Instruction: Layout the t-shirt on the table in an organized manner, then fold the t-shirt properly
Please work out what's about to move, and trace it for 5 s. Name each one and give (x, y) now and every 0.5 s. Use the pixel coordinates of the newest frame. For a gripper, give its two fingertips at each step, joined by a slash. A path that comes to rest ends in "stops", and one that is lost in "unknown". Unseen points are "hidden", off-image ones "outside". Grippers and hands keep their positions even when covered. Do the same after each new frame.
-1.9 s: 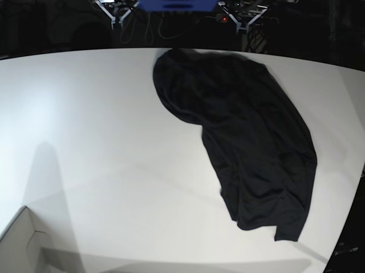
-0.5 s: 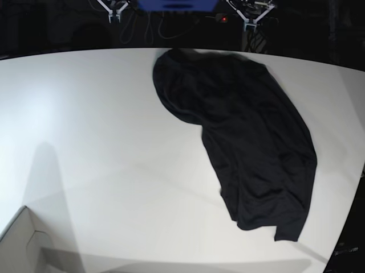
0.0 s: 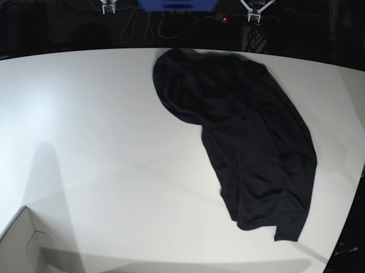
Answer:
black long-sleeved t-shirt: (248, 135) (248, 135) (248, 135) (248, 135) (247, 135) (246, 136) (245, 137) (216, 146) (196, 149) (188, 150) (188, 150)
robot's left gripper: outside (255, 3)/(255, 3) (252, 28)/(252, 28) (248, 55)/(248, 55) (285, 76)/(260, 74) (287, 80)/(264, 79) (287, 78)/(265, 78) (260, 73)/(259, 73) (260, 87)/(257, 87) (277, 124)/(250, 124) (274, 131)/(250, 134)
robot's right gripper: outside (104, 3)/(103, 3) (109, 37)/(108, 37) (152, 42)/(147, 43) (182, 71)/(166, 79) (180, 96)/(164, 103) (161, 106)/(160, 107) (95, 155)/(94, 155) (83, 159)/(81, 159) (79, 149)/(60, 145) (85, 135)/(66, 131)

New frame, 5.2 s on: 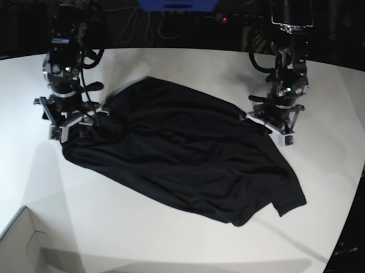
black long-sleeved t-shirt: (188, 150) (188, 144) (188, 137) (188, 135) (188, 135) (188, 135) (188, 135) (188, 135) (188, 135) (188, 135) (182, 135)
robot's left gripper: (262, 131)/(258, 132) (258, 101)/(257, 101) (277, 71)/(276, 71) (285, 66)/(263, 69) (311, 113)/(290, 120) (311, 112)/(291, 119) (304, 125)/(286, 134) (311, 131)/(294, 140) (317, 131)/(301, 140) (326, 123)/(309, 131) (333, 115)/(316, 124)
robot's right gripper: (85, 133)/(67, 130) (85, 133)/(67, 129) (85, 130)/(67, 127) (85, 125)/(66, 122) (128, 122)/(109, 122) (130, 115)/(116, 115) (91, 108)/(91, 108) (122, 112)/(113, 112) (133, 116)/(118, 117) (124, 116)/(123, 116) (85, 103)/(84, 103)

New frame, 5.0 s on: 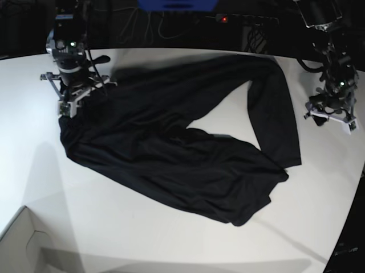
black long-sleeved t-shirt: (182, 135) (177, 131) (177, 131) (177, 131) (177, 131) (177, 131) (177, 131) (180, 130) (181, 129) stops
robot's left gripper: (333, 115)/(316, 124) (309, 149)/(290, 155) (307, 145)/(300, 148) (326, 128)/(320, 132) (338, 114)/(332, 118) (311, 149)/(311, 149) (285, 152)/(285, 152) (326, 127)/(326, 127) (339, 131)/(339, 131) (337, 141)/(337, 141) (318, 165)/(302, 175)
robot's right gripper: (85, 103)/(84, 103) (71, 87)/(70, 87) (72, 87)/(71, 86) (73, 88)/(72, 88) (73, 86)/(72, 86) (74, 85)/(73, 85) (73, 86)/(72, 86) (73, 82)/(72, 82) (71, 83)/(70, 82) (85, 82)/(77, 82) (84, 82)/(72, 83)

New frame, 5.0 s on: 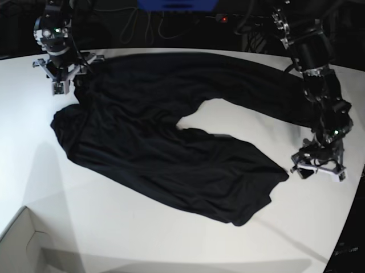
black long-sleeved t-shirt: (182, 128) (182, 128) (182, 128) (182, 128) (182, 128) (182, 128) (193, 128) (204, 128) (210, 128) stops
robot's left gripper: (318, 165)/(302, 175) (298, 168)/(281, 177) (293, 173)/(283, 179) (286, 176)/(276, 181) (280, 180)/(271, 184) (270, 177)/(269, 178) (333, 154)/(333, 155) (335, 138)/(334, 139) (337, 128)/(322, 138) (335, 162)/(322, 175) (306, 187)/(290, 195)
robot's right gripper: (84, 82)/(72, 83) (75, 85)/(63, 85) (73, 83)/(62, 83) (72, 83)/(60, 84) (72, 81)/(60, 82) (72, 79)/(61, 80) (72, 80)/(60, 81) (73, 85)/(61, 86) (78, 88)/(66, 91) (84, 89)/(72, 92) (60, 95)/(48, 96)

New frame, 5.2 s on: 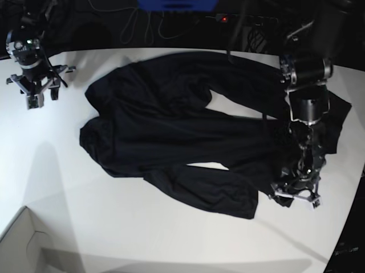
black long-sleeved t-shirt: (210, 128) (210, 128) (210, 128) (211, 125) (211, 122) (213, 121) stops
robot's left gripper: (297, 191)/(281, 200) (278, 197)/(261, 203) (273, 192)/(273, 192) (296, 207)/(296, 207) (332, 136)/(332, 137) (331, 116)/(328, 121) (336, 146)/(330, 155) (325, 153)/(315, 162) (313, 151)/(302, 158) (310, 146)/(299, 153) (306, 153)/(306, 153)
robot's right gripper: (57, 98)/(45, 99) (57, 99)/(45, 100) (60, 91)/(48, 93) (60, 93)/(49, 94) (60, 93)/(48, 95) (60, 96)/(49, 97) (61, 95)/(49, 96) (61, 95)/(49, 96) (61, 95)/(49, 96) (63, 91)/(52, 92) (63, 90)/(52, 91)

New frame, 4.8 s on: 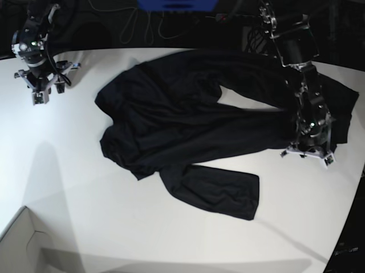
black long-sleeved t-shirt: (216, 120) (216, 120) (216, 120) (216, 120) (216, 120) (216, 120) (219, 123) (223, 127) stops
robot's left gripper: (308, 151)/(302, 155) (313, 159)/(313, 159) (322, 154)/(306, 166) (317, 146)/(301, 158) (315, 145)/(300, 157) (320, 150)/(316, 153) (316, 193)/(316, 193) (321, 246)/(320, 247) (329, 223)/(329, 223) (332, 196)/(331, 196) (326, 174)/(326, 174)
robot's right gripper: (63, 90)/(52, 91) (63, 89)/(52, 90) (63, 90)/(52, 91) (63, 90)/(52, 91) (63, 90)/(52, 91) (63, 90)/(52, 91) (62, 90)/(51, 91) (56, 89)/(45, 90) (42, 86)/(31, 86) (56, 142)/(43, 144) (111, 180)/(94, 184)

